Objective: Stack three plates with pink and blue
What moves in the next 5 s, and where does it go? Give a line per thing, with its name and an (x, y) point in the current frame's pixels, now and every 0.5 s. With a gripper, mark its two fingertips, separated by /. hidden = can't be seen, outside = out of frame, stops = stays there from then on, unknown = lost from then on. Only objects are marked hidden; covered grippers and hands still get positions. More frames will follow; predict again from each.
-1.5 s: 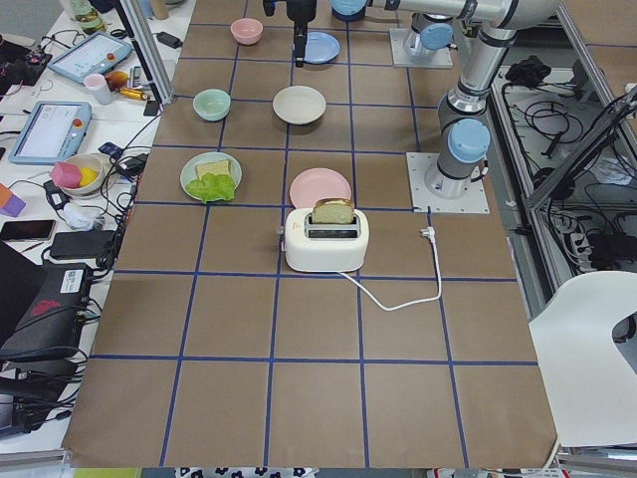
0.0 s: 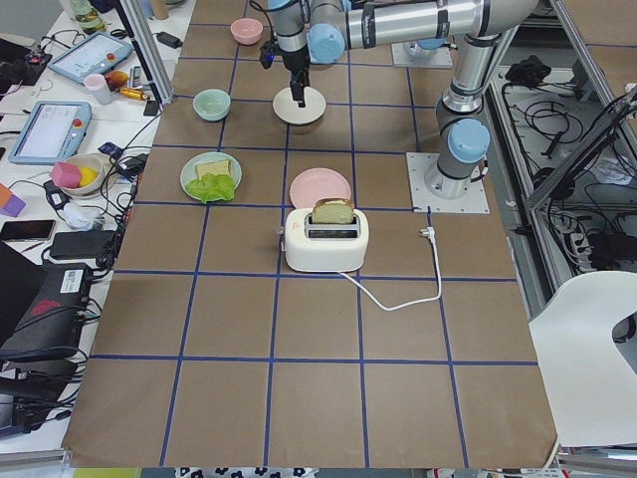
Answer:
pink plate: (320, 189) (320, 189) (320, 189) (320, 189) (311, 173) (298, 151) (291, 119) (291, 98) (296, 99) (298, 103) (299, 104)
blue plate: (317, 47) (317, 47) (317, 47) (317, 47) hidden hidden hidden hidden hidden (291, 32) (292, 48)
right gripper: (302, 107)/(302, 102) (313, 145)/(313, 139) (320, 170)/(320, 164) (321, 171)/(321, 167) (313, 154)/(313, 151) (301, 130)/(301, 127) (294, 100)/(294, 97) (295, 80)/(295, 77) (299, 81)/(299, 78) (294, 83)/(294, 79) (292, 79)/(292, 74)
left gripper: outside outside (309, 31)/(309, 26) (313, 38)/(313, 33) outside outside outside outside outside (296, 18)/(296, 15) (297, 34)/(297, 31)

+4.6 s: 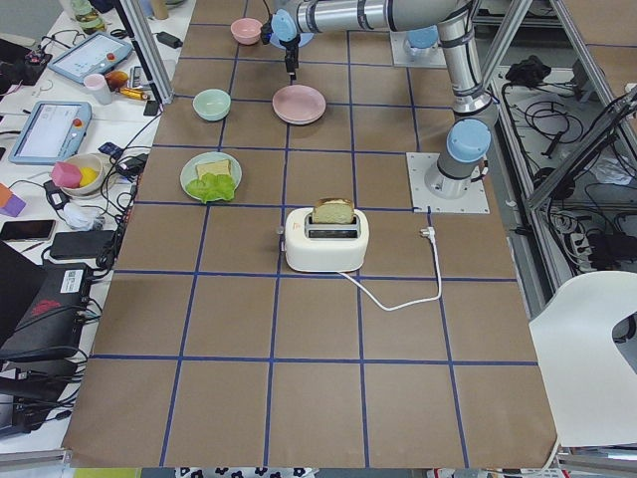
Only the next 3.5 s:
blue plate: (291, 32) (292, 54) (294, 76) (296, 93) (299, 102) stops
right gripper: (293, 84)/(293, 79) (291, 77)/(291, 72) (290, 70)/(290, 66) stops
left gripper: (296, 18)/(296, 15) (298, 39)/(298, 36) (300, 61)/(300, 58) (300, 74)/(300, 71) (299, 77)/(299, 72) (297, 64)/(297, 60) stops

